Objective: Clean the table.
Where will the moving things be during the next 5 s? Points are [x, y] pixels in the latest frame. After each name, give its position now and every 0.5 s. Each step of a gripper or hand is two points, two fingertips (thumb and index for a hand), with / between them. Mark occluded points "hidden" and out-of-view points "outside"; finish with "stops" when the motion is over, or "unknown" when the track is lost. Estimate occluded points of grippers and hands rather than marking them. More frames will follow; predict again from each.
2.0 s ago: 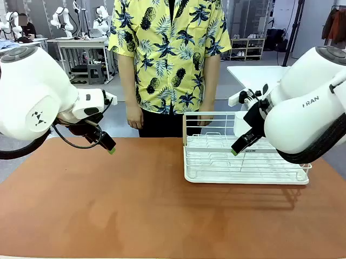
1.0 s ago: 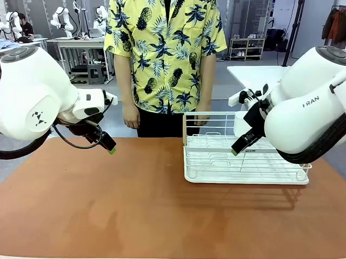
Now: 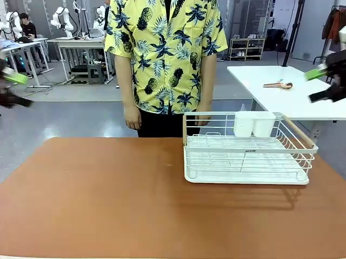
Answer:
pink-handled lint roller: [280, 85] [280, 85] [280, 85] [280, 85] [280, 85] [280, 85] [281, 81] [271, 72] [217, 84] [172, 81] [154, 80]
hand on the left: [141, 126]/[138, 129] [139, 127]/[136, 131] [146, 132]/[144, 135] [158, 132]/[155, 135] [182, 122]/[179, 125] [200, 111]/[197, 116] [198, 109]/[195, 114] [198, 104]/[195, 109] [198, 81]/[195, 87] [170, 74]/[166, 79] [156, 78]/[154, 85]
hand on the right: [195, 122]/[198, 126] [196, 122]/[198, 126] [196, 112]/[198, 116] [199, 103]/[201, 108] [249, 79]/[255, 79] [261, 83]/[269, 83] [266, 82]/[272, 82] [263, 73]/[262, 78] [219, 78]/[223, 81] [180, 72]/[184, 74] [162, 65]/[160, 72]
robot's left gripper: [29, 86]/[35, 106] outside outside stops
robot's right gripper: [310, 98]/[307, 77] outside outside stops

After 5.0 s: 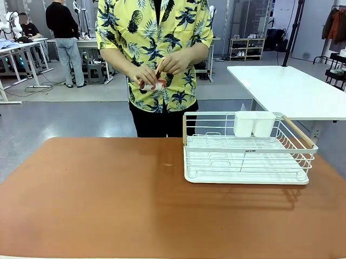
pink-handled lint roller: [154, 80] [136, 80] [94, 83] [92, 84] [86, 83] [75, 81] [66, 81] [64, 83] [65, 84] [76, 84] [86, 84]
hand on the left: [156, 78]/[154, 85] [134, 77]/[130, 88] [91, 79]/[88, 91] [90, 80]/[87, 92] [84, 78]/[82, 91] [74, 77]/[72, 91] [64, 77]/[64, 91] [63, 79]/[63, 92] [64, 80]/[65, 93] [74, 79]/[74, 92] [84, 78]/[84, 92]
hand on the right: [162, 65]/[160, 72] [187, 96]/[190, 101] [231, 120]/[235, 125] [226, 123]/[229, 128] [218, 126]/[220, 131] [209, 127]/[210, 132] [204, 126]/[205, 131] stops
robot's left gripper: outside outside outside outside outside [24, 38]/[18, 69] [48, 49]/[38, 77] [54, 62]/[41, 88] [55, 61]/[41, 87] [57, 69]/[49, 84] [73, 76]/[73, 78]

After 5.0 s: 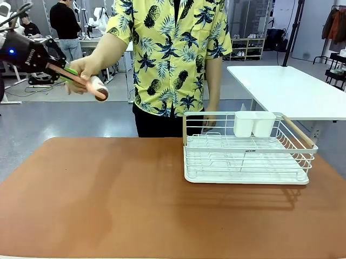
pink-handled lint roller: [86, 84] [94, 84] stops
white wire dish rack: [247, 149] [247, 149] [247, 149] [247, 149] [247, 149] [247, 149] [247, 149] [247, 149] [243, 137] [219, 96] [193, 88]
hand on the left: [84, 78]/[84, 92] [91, 78]/[91, 91] [104, 90]/[104, 100] [131, 118]/[129, 122] [139, 126]/[137, 130] [159, 125]/[159, 130] [183, 125]/[178, 141] [192, 128]/[182, 148] [189, 117]/[178, 138] [160, 93]/[159, 112] [144, 83]/[141, 100]
hand on the right: [204, 126]/[204, 132] [204, 126]/[204, 132] [204, 127]/[205, 132] [204, 127]/[205, 132] [207, 129]/[209, 134] [231, 121]/[236, 125] [274, 115]/[280, 126] [283, 119]/[287, 132] [277, 108]/[282, 125] [251, 77]/[258, 94] [231, 77]/[236, 92]
robot's left gripper: [73, 76]/[73, 78] [83, 74]/[80, 80] stops

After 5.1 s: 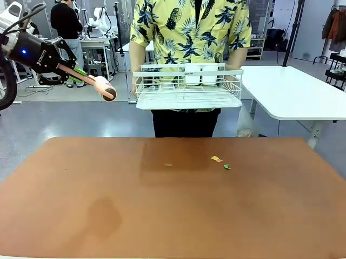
pink-handled lint roller: [96, 84] [92, 68] [95, 76] [96, 80] [116, 103] [158, 128] [172, 138] [181, 144] [188, 151] [194, 158] [201, 160]
white wire dish rack: [188, 87] [175, 84] [171, 84] [160, 85] [155, 84] [164, 87] [169, 87] [171, 87] [172, 87] [171, 87] [166, 89]
hand on the left: [141, 81]/[137, 97] [133, 76]/[128, 92] [128, 75]/[123, 91] [118, 74]/[114, 91] [115, 77]/[111, 91] [124, 75]/[120, 91] [129, 76]/[125, 92] [132, 76]/[128, 91] [133, 75]/[129, 91] [133, 75]/[129, 91] [128, 76]/[124, 92]
hand on the right: [228, 77]/[232, 91] [218, 74]/[221, 88] [213, 72]/[216, 87] [198, 71]/[201, 86] [194, 70]/[197, 85] [201, 71]/[203, 86] [206, 71]/[208, 87] [209, 72]/[211, 87] [210, 72]/[212, 88] [209, 72]/[211, 88] [204, 74]/[207, 89]
robot's left gripper: [85, 75]/[81, 80] [77, 53]/[73, 57] [84, 62]/[81, 64] [86, 63]/[83, 65] [110, 91]/[106, 94] [156, 123]/[152, 127] [159, 125]/[155, 128] [169, 135]/[165, 138] [182, 141]/[178, 144] [187, 149]/[183, 151] [194, 151]/[190, 153]

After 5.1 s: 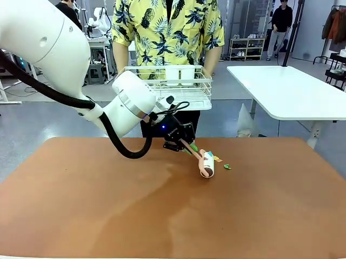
pink-handled lint roller: [202, 160] [235, 162] [239, 156] [217, 124] [166, 138] [156, 145] [158, 148] [163, 149] [176, 150] [205, 154] [230, 157]
white wire dish rack: [165, 89] [172, 90] [173, 90] [172, 90] [170, 89] stops
yellow-orange paper scrap: [216, 159] [216, 159] [216, 159] [216, 159] [216, 159] [216, 159] [216, 159] [216, 159] [216, 159] [224, 155] [234, 151]
robot's left gripper: [196, 151]/[192, 154] [227, 154]/[223, 157] [235, 150]/[231, 153] [213, 112]/[209, 115] [151, 126]/[147, 130] [152, 139]/[148, 142] [150, 139]/[146, 142] [158, 139]/[154, 142] [167, 142]/[163, 144] [202, 145]/[198, 148] [226, 148]/[221, 151]

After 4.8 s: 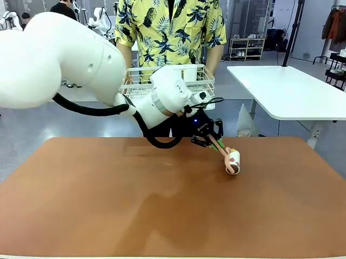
pink-handled lint roller: [229, 157] [227, 152] [193, 133] [113, 125] [58, 112] [47, 110] stops
white wire dish rack: [168, 89] [168, 88] [167, 88] [165, 86] [167, 85] [167, 86] [164, 87] [182, 89] [201, 94] [197, 116] [175, 144]
yellow-orange paper scrap: [232, 151] [236, 151] hidden hidden [57, 105] stops
hand on the left: [130, 79]/[125, 93] [130, 78]/[125, 92] [129, 77]/[124, 91] [128, 75]/[122, 90] [128, 76]/[123, 92] [129, 76]/[124, 93] [125, 78]/[121, 95] [141, 84]/[139, 100] [156, 91]/[155, 107] [146, 103]/[142, 121] [128, 122]/[117, 140]
hand on the right: [206, 73]/[208, 88] [206, 72]/[208, 87] [205, 72]/[208, 87] [204, 71]/[207, 86] [206, 71]/[209, 86] [206, 70]/[209, 86] [202, 71]/[206, 86] [211, 71]/[216, 84] [224, 74]/[230, 87] [234, 96]/[240, 110] [227, 123]/[235, 140]
robot's left gripper: [221, 148]/[217, 151] [225, 146]/[221, 149] [195, 118]/[191, 120] [109, 113]/[103, 114] [43, 95]/[36, 95] stops

